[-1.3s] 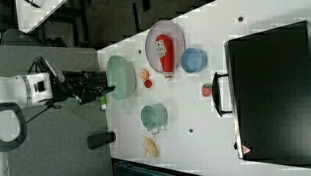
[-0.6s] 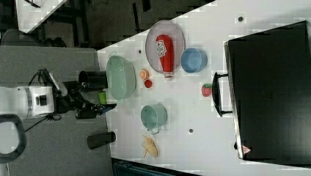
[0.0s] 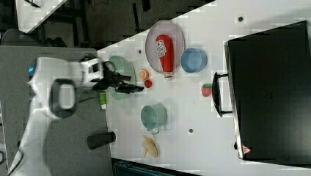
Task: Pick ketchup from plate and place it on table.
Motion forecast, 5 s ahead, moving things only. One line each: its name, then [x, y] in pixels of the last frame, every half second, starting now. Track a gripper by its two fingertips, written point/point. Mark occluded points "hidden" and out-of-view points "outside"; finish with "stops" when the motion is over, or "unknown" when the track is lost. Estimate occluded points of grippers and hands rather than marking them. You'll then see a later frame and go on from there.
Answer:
red ketchup bottle: [165, 55] [165, 54] [165, 54] [165, 54] [165, 52] [164, 51] [139, 56] [135, 66] [157, 81] [180, 96] [184, 100]
black robot gripper: [144, 88]/[131, 78] [154, 78]/[141, 70] [165, 67]/[151, 62] [175, 57]/[161, 53] [174, 55]/[162, 53] [172, 54]/[162, 52] [148, 62]/[136, 59] [143, 73]/[132, 70] [165, 89]/[153, 85] [186, 106]/[175, 99] [169, 101]/[157, 92]

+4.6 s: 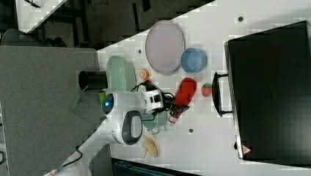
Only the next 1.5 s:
black robot gripper: [189, 107]/[178, 101] [167, 100]/[155, 91] [145, 93]/[131, 81] [133, 88]/[118, 75]

